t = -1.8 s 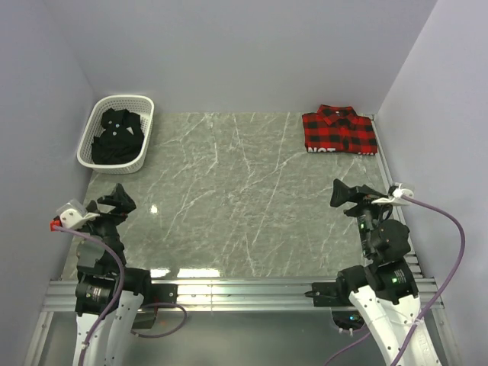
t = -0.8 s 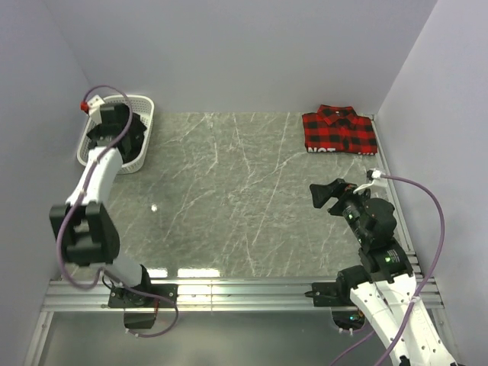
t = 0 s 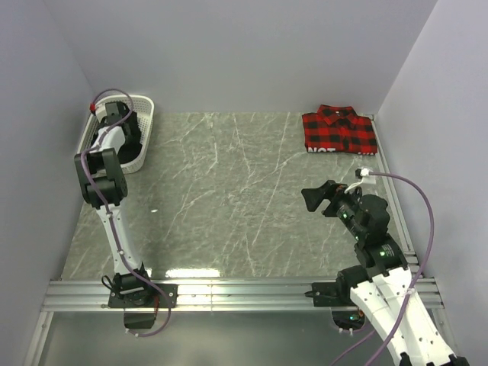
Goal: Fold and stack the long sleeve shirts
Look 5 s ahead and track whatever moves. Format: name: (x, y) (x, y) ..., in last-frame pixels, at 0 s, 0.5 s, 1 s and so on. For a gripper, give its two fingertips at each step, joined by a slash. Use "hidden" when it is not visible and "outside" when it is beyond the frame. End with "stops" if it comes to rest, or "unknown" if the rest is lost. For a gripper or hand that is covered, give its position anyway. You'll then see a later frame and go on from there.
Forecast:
black long sleeve shirt: (119, 138) (116, 113) (197, 77) (228, 153) (230, 179) (230, 181) (229, 182) (226, 182) (224, 182) (225, 181) (237, 173)
robot's left gripper: (116, 146)/(119, 144) (104, 94)/(104, 94) (187, 31)/(187, 31) (206, 127)/(211, 116) (175, 162)/(193, 152) (197, 168)/(218, 171) (204, 173)/(204, 173) (193, 150)/(193, 150) (190, 150)/(190, 150) (175, 144)/(175, 144) (163, 150)/(163, 150)
robot's right gripper: (303, 189)/(323, 191) (300, 191)/(321, 192) (307, 187)/(327, 187) (308, 189)/(329, 188) (285, 199)/(305, 198) (270, 206)/(288, 203) (262, 206)/(279, 205) (250, 205)/(263, 210) (238, 189)/(248, 194) (256, 187)/(256, 187) (282, 151)/(282, 151)

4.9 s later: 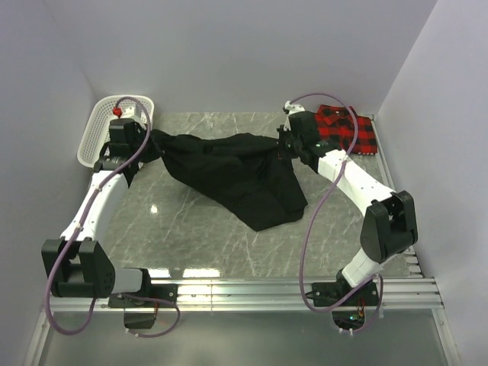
black long sleeve shirt: (238, 172) (233, 177) (228, 182) (223, 187) (222, 187) (220, 191) (216, 198) stops
robot's left gripper: (164, 147)/(164, 147) (156, 165)/(156, 165) (152, 166)/(152, 166) (152, 167)/(152, 167) (152, 167)/(152, 167) (150, 167)/(150, 167) (147, 167)/(147, 167) (147, 167)/(147, 167) (147, 168)/(147, 168) (147, 168)/(147, 168) (140, 169)/(140, 169)
robot's right gripper: (279, 151)/(279, 151) (283, 148)/(297, 147) (259, 198)/(275, 193) (250, 227)/(268, 218) (258, 230)/(258, 230) (257, 224)/(257, 224) (266, 224)/(283, 218) (249, 214)/(260, 208) (244, 215)/(253, 208) (255, 208)/(255, 208) (281, 189)/(281, 189)

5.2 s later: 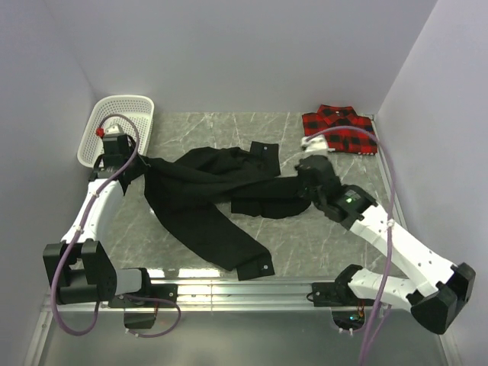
black long sleeve shirt: (220, 198) (237, 168) (224, 157) (225, 146) (226, 134) (220, 157) (219, 179) stops
robot's left gripper: (143, 166)/(143, 166) (147, 132)/(147, 132) (133, 130)/(133, 130) (134, 134)/(134, 134) (138, 88)/(138, 88) (148, 142)/(148, 142) (152, 163)/(152, 163) stops
robot's right gripper: (303, 178)/(303, 178) (321, 115)/(321, 115) (337, 118)/(337, 118) (315, 134)/(315, 134) (323, 87)/(323, 87) (305, 137)/(305, 137) (294, 170)/(294, 170) (267, 177)/(279, 171) (225, 224)/(234, 210) (218, 221)/(226, 208) (221, 212)/(221, 212)

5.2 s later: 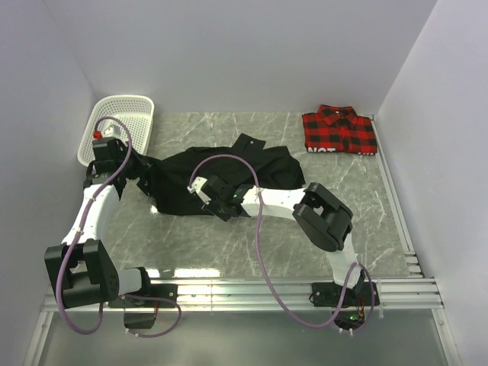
black long sleeve shirt: (219, 178) (219, 178) (218, 177) (217, 177) (217, 177) (219, 181) (222, 188) (225, 194) stops
robot's right gripper: (222, 213)/(222, 212) (220, 209)/(234, 200) (221, 206)/(234, 201) (224, 202)/(227, 200) (226, 202)/(226, 202) (240, 221)/(240, 221) (267, 254)/(267, 254) (235, 232)/(246, 222) (232, 241)/(243, 230) (236, 235)/(236, 235) (243, 242)/(243, 242)

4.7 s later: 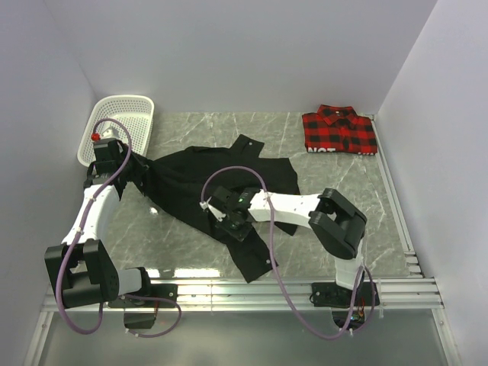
black long sleeve shirt: (225, 195) (222, 198) (216, 209) (213, 211) (213, 211) (213, 211) (213, 211) (213, 211) (213, 211) (222, 214) (226, 215)
robot's left gripper: (147, 165)/(147, 165) (145, 168)/(145, 168) (139, 184)/(140, 183) (135, 183)/(152, 173) (195, 196)/(210, 192) (232, 186)/(247, 192) (237, 185)/(247, 192) (244, 190)/(245, 190) (250, 206)/(250, 206) (264, 254)/(264, 254) (263, 235)/(274, 252)
robot's right gripper: (240, 238)/(240, 238) (249, 260)/(249, 260) (254, 286)/(253, 273) (269, 191)/(287, 187) (260, 181)/(273, 183) (261, 174)/(273, 179) (262, 171)/(273, 177) (262, 171)/(272, 177) (260, 160)/(271, 168) (261, 152)/(273, 160) (266, 145)/(283, 152)

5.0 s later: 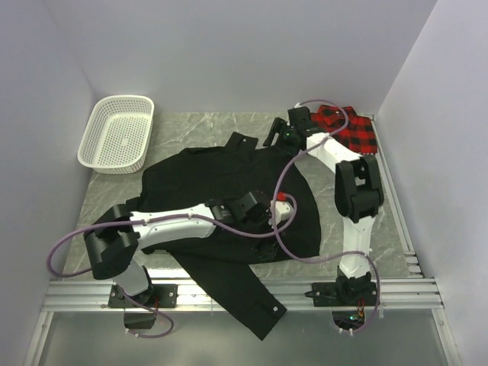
black long sleeve shirt: (226, 215) (226, 215) (226, 215) (232, 202) (234, 195) (233, 195) stops
robot's left gripper: (263, 238)/(274, 254) (203, 183)/(222, 182) (194, 179)/(209, 173) (203, 154)/(218, 148) (202, 147)/(220, 139) (163, 156)/(184, 146) (135, 175)/(157, 165) (131, 175)/(154, 165) stops
robot's right gripper: (265, 145)/(281, 152) (278, 169)/(293, 174) (268, 190)/(284, 193) (277, 174)/(291, 180) (282, 168)/(298, 177) (235, 205)/(251, 198) (193, 240)/(202, 223) (196, 250)/(202, 234) (200, 243)/(200, 243) (201, 242)/(201, 242) (204, 258)/(204, 258)

